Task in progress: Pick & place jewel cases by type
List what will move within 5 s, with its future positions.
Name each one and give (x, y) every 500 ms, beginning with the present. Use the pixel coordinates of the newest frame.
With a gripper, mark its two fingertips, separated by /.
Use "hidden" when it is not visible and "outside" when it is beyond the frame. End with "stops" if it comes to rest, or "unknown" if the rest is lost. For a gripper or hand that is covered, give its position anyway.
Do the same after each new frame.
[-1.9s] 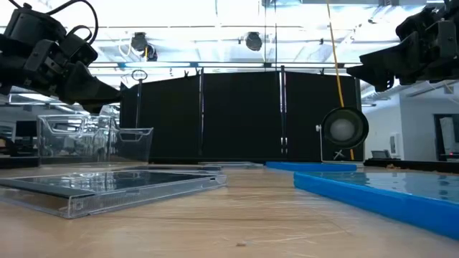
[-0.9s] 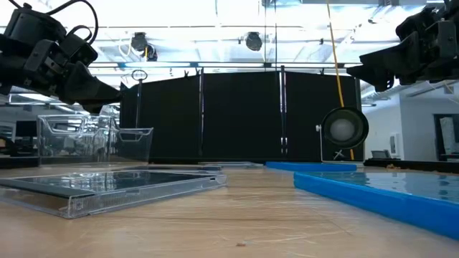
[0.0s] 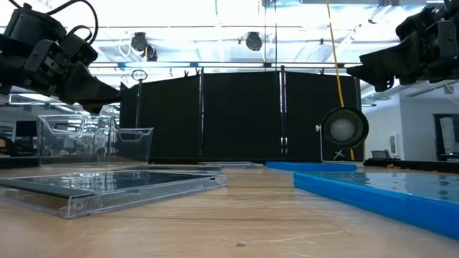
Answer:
left gripper: (120, 95)/(120, 99) (120, 95)/(120, 99) (128, 68)/(128, 73) (161, 58)/(160, 65) (210, 69)/(206, 76) (254, 91)/(245, 97) (280, 135)/(267, 137) (306, 160)/(293, 158) (330, 195)/(311, 191) (354, 190)/(324, 194) (338, 190)/(312, 196)
right gripper: (346, 70)/(360, 57) (346, 70)/(360, 57) (347, 63)/(360, 51) (347, 57)/(361, 42) (348, 55)/(362, 33) (360, 43)/(378, 20) (394, 14)/(423, 0) outside (436, 138)/(458, 145) (442, 167)/(458, 176) (424, 154)/(458, 166)

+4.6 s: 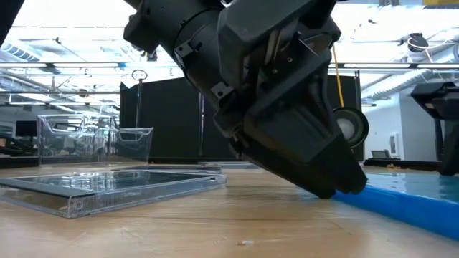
translucent blue disc case: (407, 195) (402, 186) (409, 123) (399, 105) (369, 40) (330, 9) (278, 21) (189, 10) (127, 40) (101, 98) (86, 121)
left gripper: (359, 189)/(326, 195) (333, 191)/(308, 196) (342, 193)/(317, 196) (324, 130)/(308, 142) (301, 34)/(296, 62) outside outside outside (127, 40)/(125, 36) (107, 94)/(107, 90) (98, 114)/(90, 110)
right gripper: (443, 173)/(458, 183) (419, 149)/(458, 161) (368, 73)/(437, 68) (385, 67)/(438, 81) (386, 29)/(417, 63) outside (304, 13)/(300, 10) outside outside outside outside

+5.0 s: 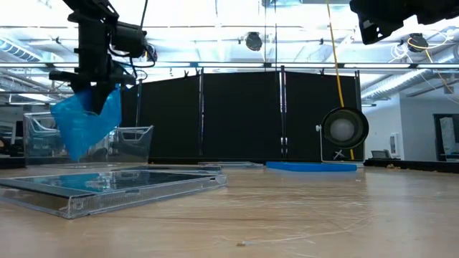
translucent blue disc case: (86, 119) (91, 154) (92, 163) stops
translucent blue disc case: (311, 166) (311, 166) (311, 166) (311, 166) (311, 166) (313, 168) (331, 172) (333, 173) (333, 173) (335, 173) (338, 173)
left gripper: (98, 114)/(90, 110) (103, 115)/(84, 111) (142, 80)/(123, 87) (203, 27)/(192, 46) (216, 36)/(203, 51) (219, 47)/(204, 59) (212, 56)/(199, 70) (240, 63)/(230, 76) (258, 141)/(246, 140) (271, 160)/(258, 157) (284, 173)/(270, 170)
right gripper: outside outside outside (339, 66)/(346, 63) (332, 127)/(340, 127) (330, 161)/(338, 160) (358, 163)/(365, 162) (349, 99)/(403, 98) (370, 102)/(388, 135) (370, 132)/(383, 152) (368, 163)/(378, 167)

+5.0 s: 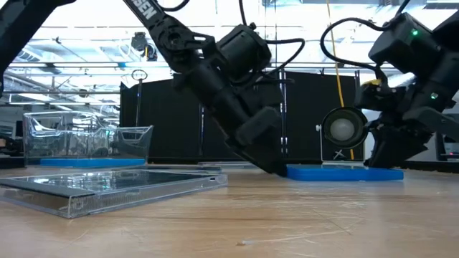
translucent blue disc case: (339, 173) (335, 171) (333, 168) (315, 129) (318, 137) (339, 158) (355, 174) (349, 158) (345, 134) (340, 134) (329, 129)
left gripper: (285, 174)/(271, 171) (279, 175)/(266, 172) (274, 175)/(262, 172) (287, 175)/(273, 172) (286, 175)/(272, 172) (287, 175)/(272, 172) (287, 175)/(272, 172) stops
right gripper: (368, 165)/(377, 168) (364, 163)/(373, 166) (363, 157)/(373, 159) (341, 114)/(349, 115) (349, 123)/(353, 125) (367, 146)/(373, 147) (379, 164)/(387, 166) (363, 138)/(372, 146) (343, 102)/(356, 115) (335, 103)/(347, 113) (328, 88)/(338, 95)

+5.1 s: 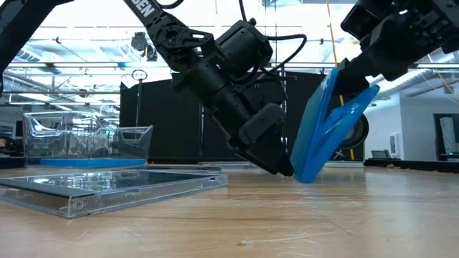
translucent blue disc case: (327, 128) (311, 120) (316, 128) (305, 93) (284, 139) (286, 189) (276, 188) (276, 188) (274, 191) (276, 191) (278, 192)
left gripper: (290, 175)/(275, 172) (290, 175)/(275, 172) (293, 175)/(276, 173) (293, 174)/(277, 173) (293, 174)/(276, 173) (282, 162)/(267, 161) (254, 130)/(245, 130) (194, 116)/(191, 116) (112, 172)/(166, 127) (114, 194)/(167, 130) (116, 216)/(168, 134)
right gripper: (327, 85)/(336, 92) (303, 93)/(311, 100) (287, 100)/(295, 105) (297, 53)/(317, 56) (320, 56)/(333, 46) (347, 87)/(383, 85) (376, 120)/(458, 133) (356, 134)/(443, 160) (341, 132)/(419, 163) (342, 134)/(419, 164) (342, 136)/(419, 164)

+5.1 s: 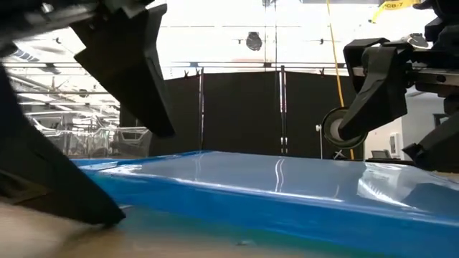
translucent blue disc case: (278, 192) (324, 190) (330, 185) (326, 180) (326, 180) (327, 164) (327, 148) (327, 132) (318, 109) (308, 109) (298, 77)
clear jewel case with black tray: (108, 188) (106, 188) (105, 188) (105, 188) (105, 188) (103, 187) (100, 187) stops
left gripper: (116, 221)/(168, 135) (180, 202)/(198, 154) (213, 195)/(232, 168) (215, 176)/(246, 174) (125, 97)/(181, 147) (162, 126)/(196, 158) (198, 156)/(212, 168) (234, 185)/(228, 179) (237, 185)/(230, 179) (245, 43)/(238, 42) outside
right gripper: (342, 136)/(419, 164) (340, 137)/(415, 165) (343, 125)/(402, 150) (351, 118)/(391, 140) (369, 144)/(403, 164) (371, 126)/(399, 150) (372, 108)/(394, 136) (373, 90)/(390, 123) (355, 52)/(363, 79) (347, 42)/(341, 70) (349, 0)/(343, 10)

